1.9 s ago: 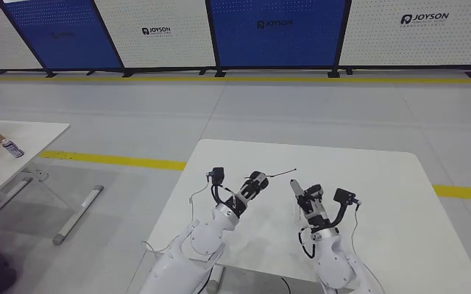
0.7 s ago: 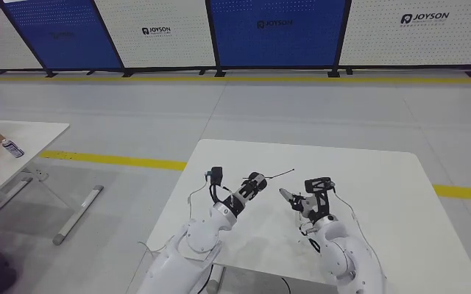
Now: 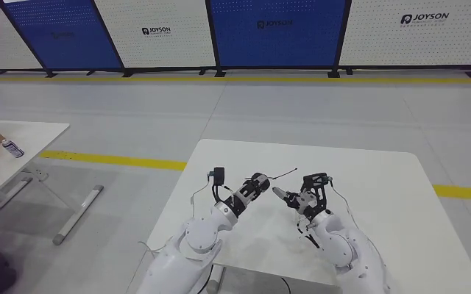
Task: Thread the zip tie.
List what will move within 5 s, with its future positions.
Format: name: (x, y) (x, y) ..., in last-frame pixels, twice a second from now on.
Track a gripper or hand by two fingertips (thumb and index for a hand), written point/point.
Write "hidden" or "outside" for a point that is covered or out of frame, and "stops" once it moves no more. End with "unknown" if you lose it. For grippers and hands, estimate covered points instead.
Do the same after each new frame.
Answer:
robot's right gripper: (272, 189)/(302, 182) (270, 188)/(297, 183) (267, 186)/(293, 182) (267, 185)/(282, 182) (267, 184)/(280, 181) (270, 181)/(279, 180) (271, 181)/(278, 179) (274, 180)/(274, 180) (275, 181)/(275, 181) (271, 183)/(275, 182) (270, 183)/(277, 182)

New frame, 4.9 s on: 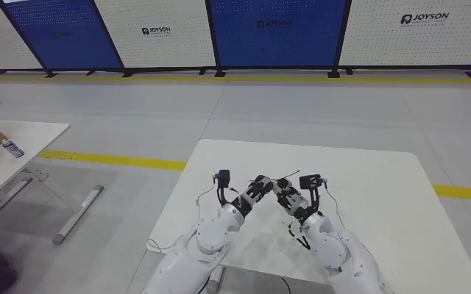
right robot hand: (273, 183)/(279, 182) (275, 183)/(280, 182) (274, 185)/(279, 183) (272, 187)/(278, 184) (271, 187)/(277, 184) (271, 187)/(277, 184) (270, 187)/(277, 184) (270, 189)/(282, 184) (272, 187)/(279, 183) (277, 186)/(285, 184) (288, 184)/(299, 185)

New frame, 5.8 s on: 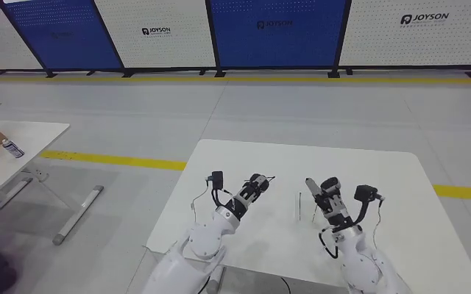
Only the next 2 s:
robot's right gripper: (306, 180)/(326, 179) (338, 181)/(354, 184) stops

